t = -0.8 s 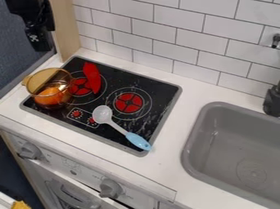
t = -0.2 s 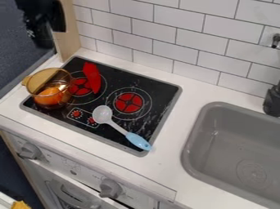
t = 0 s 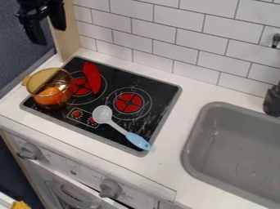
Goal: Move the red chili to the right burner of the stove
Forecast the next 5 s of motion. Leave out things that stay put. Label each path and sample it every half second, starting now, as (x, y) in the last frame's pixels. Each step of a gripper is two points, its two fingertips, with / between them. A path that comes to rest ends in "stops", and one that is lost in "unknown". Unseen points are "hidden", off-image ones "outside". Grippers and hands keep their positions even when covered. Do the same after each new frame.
red chili: (92, 77) (92, 77) (92, 77) (93, 78) (94, 79) (94, 80) (103, 75) (122, 67) (136, 83) (141, 95) (142, 103)
black robot gripper: (42, 44)/(62, 30) (56, 50)/(82, 43) (70, 58)/(99, 56) (78, 64)/(105, 64) (81, 69)/(106, 68) (85, 74)/(107, 73) (96, 72)/(116, 72) (117, 63)/(137, 66) (132, 79)/(151, 83) (137, 90)/(156, 96) (136, 96)/(158, 103)

